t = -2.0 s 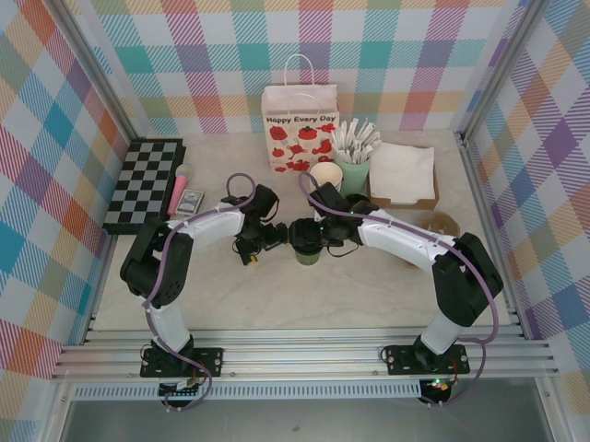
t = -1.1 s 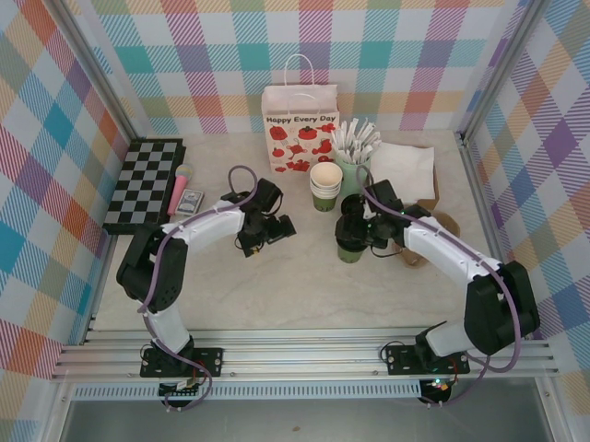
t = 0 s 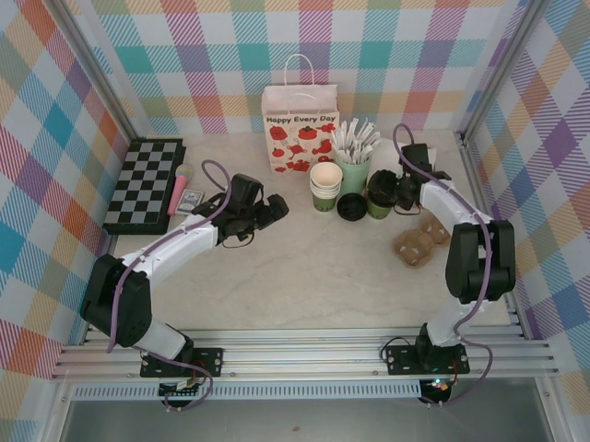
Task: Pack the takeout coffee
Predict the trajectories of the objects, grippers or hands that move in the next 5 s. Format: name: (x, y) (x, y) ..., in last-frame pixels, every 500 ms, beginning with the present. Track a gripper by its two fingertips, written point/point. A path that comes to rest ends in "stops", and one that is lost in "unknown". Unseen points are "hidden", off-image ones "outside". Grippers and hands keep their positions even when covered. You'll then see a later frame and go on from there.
paper bag with red print: (301, 127) (301, 127) (301, 127) (301, 127) (301, 127) (301, 127) (299, 127) (296, 131) (277, 151) (266, 179) (266, 186)
robot's left gripper: (254, 225)/(281, 210) (254, 226)/(280, 210) (257, 226)/(283, 211) (257, 226)/(283, 211) (244, 178)/(270, 161) (249, 112)/(269, 101) (258, 115)/(265, 112) (259, 115)/(260, 115) (241, 125)/(242, 125) (226, 170)/(227, 169) (203, 185)/(237, 174)
robot's right gripper: (373, 187)/(393, 198) (372, 181)/(392, 192) (369, 178)/(392, 191) (368, 178)/(394, 192) (381, 164)/(410, 178) (393, 187)/(424, 201) (400, 195)/(432, 210) (400, 200)/(432, 215) (398, 207)/(430, 222) (389, 205)/(419, 219) (386, 200)/(416, 214)

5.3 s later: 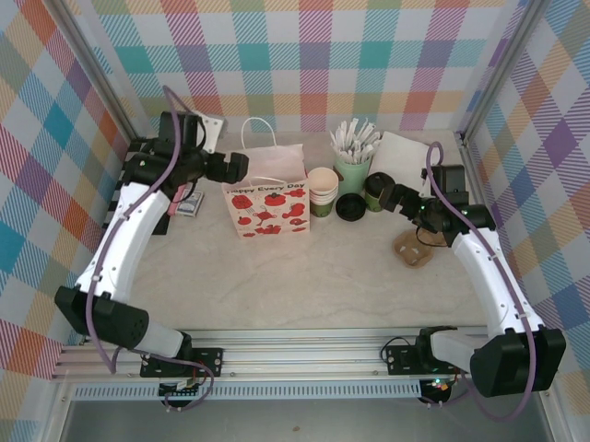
paper bag with red print: (266, 191) (266, 191) (266, 191) (267, 192) (270, 198) stops
brown pulp cup carrier: (426, 239) (426, 239) (426, 239) (426, 239) (423, 239) (408, 246) (401, 250) (401, 250) (400, 250) (392, 226) (383, 195)
robot's left gripper: (206, 154)/(241, 163) (222, 136)/(247, 152) (239, 139)/(256, 156) (245, 153)/(250, 158) (247, 166)/(247, 166) (238, 169)/(248, 169) (223, 168)/(248, 170) (206, 163)/(238, 163) (200, 160)/(233, 157) (207, 161)/(239, 159) (229, 156)/(257, 156)
robot's right gripper: (386, 198)/(415, 212) (385, 200)/(415, 212) (385, 206)/(416, 217) (393, 219)/(423, 234) (372, 245)/(401, 256) (345, 243)/(372, 253) (382, 242)/(413, 247) (388, 249)/(410, 248) (388, 257)/(407, 256) (390, 241)/(403, 239) (379, 195)/(394, 193)

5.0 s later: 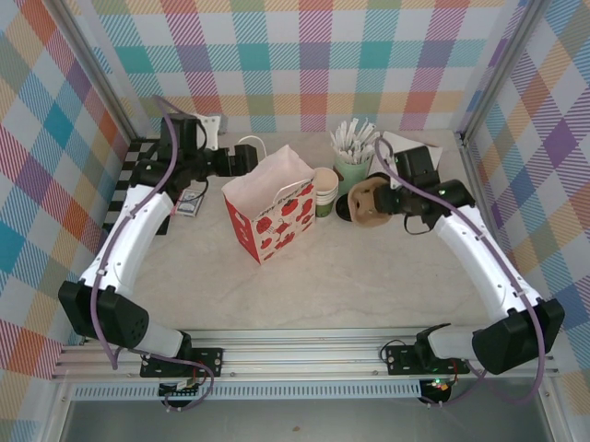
paper bag with red print: (271, 203) (272, 205) (274, 207) (276, 210) (280, 213) (285, 218) (293, 222) (299, 225) (299, 227) (296, 222) (296, 218)
brown pulp cup carrier: (384, 199) (358, 177) (328, 171) (298, 164) (295, 178) (304, 192) (313, 198) (318, 204) (315, 209) (307, 209) (306, 210)
robot's left gripper: (227, 156)/(255, 156) (258, 159)/(261, 160) (263, 160)/(264, 160) (258, 159)/(259, 159) (262, 159)/(263, 159) (270, 164)/(270, 164) (280, 162)/(281, 162) (285, 167)/(285, 166) (288, 169)/(289, 169) (288, 164)/(288, 164) (284, 162)/(285, 162)
robot's right gripper: (380, 198)/(394, 196) (337, 140)/(349, 139) (278, 147)/(285, 149) (273, 163)/(279, 165) (280, 189)/(289, 192) (290, 198)/(300, 201) (301, 204)/(312, 206) (310, 217)/(323, 219) (304, 217)/(319, 216) (295, 215)/(308, 209) (300, 215)/(312, 211)

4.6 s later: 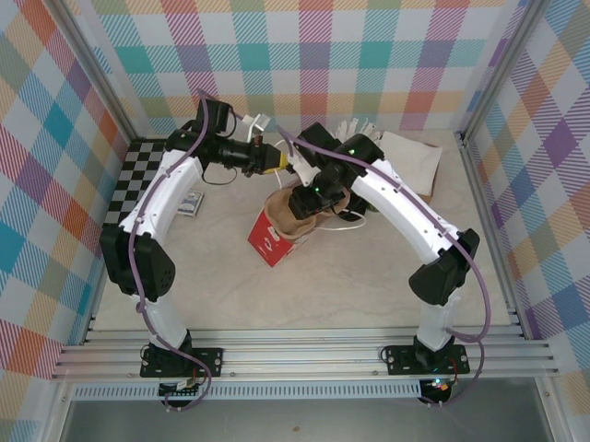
paper bag with red print: (295, 220) (296, 218) (298, 217) (301, 218) (301, 215) (301, 215) (304, 219) (310, 227) (316, 236) (315, 233) (314, 231)
brown pulp cup carrier: (305, 208) (307, 211) (308, 215) (306, 218) (303, 212) (303, 212) (305, 212) (309, 213) (313, 214) (313, 219) (313, 224)
robot's left gripper: (287, 164)/(288, 164) (284, 161)/(285, 161) (287, 159)/(288, 159) (292, 165)/(293, 163) (250, 175)/(268, 177) (304, 217)/(315, 253) (321, 225)/(321, 226) (316, 203)/(326, 226) (245, 144)/(270, 148) (280, 158)/(280, 158) (284, 155)/(285, 155)
robot's right gripper: (299, 212)/(311, 206) (299, 215)/(311, 210) (298, 233)/(311, 229) (299, 226)/(312, 223) (294, 221)/(307, 219) (294, 218)/(307, 216) (298, 214)/(311, 212) (303, 223)/(316, 220) (305, 220)/(317, 216) (306, 224)/(318, 220) (309, 231)/(320, 226)

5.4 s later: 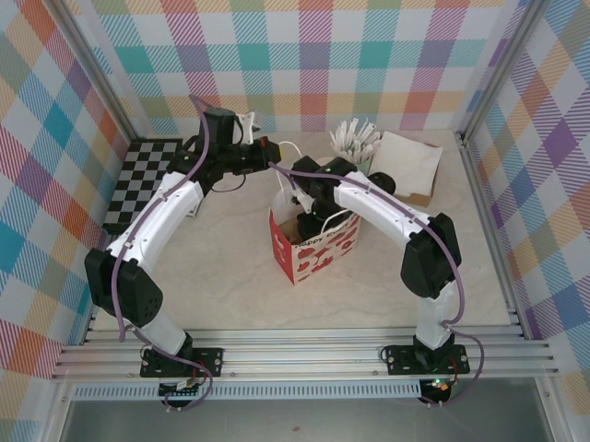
robot's right gripper: (309, 241)/(320, 236) (307, 247)/(318, 242) (310, 259)/(324, 252) (298, 249)/(319, 239) (312, 258)/(316, 256) (309, 255)/(316, 252) (308, 258)/(317, 253) (303, 260)/(315, 253) (293, 244)/(310, 233) (274, 207)/(296, 189) (300, 176)/(322, 151)

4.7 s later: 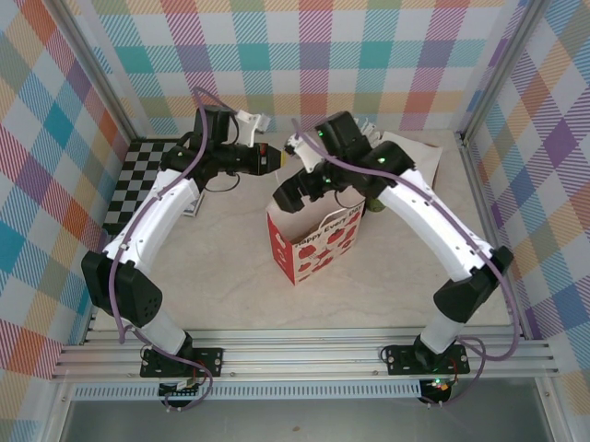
paper bag with red print: (313, 228) (310, 228) (308, 228) (308, 228) (292, 221) (284, 217) (285, 224) (289, 230) (292, 231) (295, 229) (290, 229)
brown pulp cup carrier: hidden hidden hidden hidden (291, 233) (288, 229) (288, 236) (290, 242) (293, 243) (297, 245) (292, 243)
robot's left gripper: (284, 159)/(284, 160) (286, 164)/(286, 164) (287, 164)/(287, 165) (288, 166)/(288, 167) (288, 163)/(290, 164) (250, 145)/(279, 153) (199, 146)/(236, 139) (200, 151)/(237, 143) (208, 152)/(243, 145) stops
robot's right gripper: (278, 197)/(303, 176) (311, 171)/(331, 147) (312, 185)/(318, 160) (306, 191)/(307, 172) (308, 187)/(308, 186) (307, 189)/(307, 188) (312, 201)/(313, 200) (311, 203)/(312, 203) stops

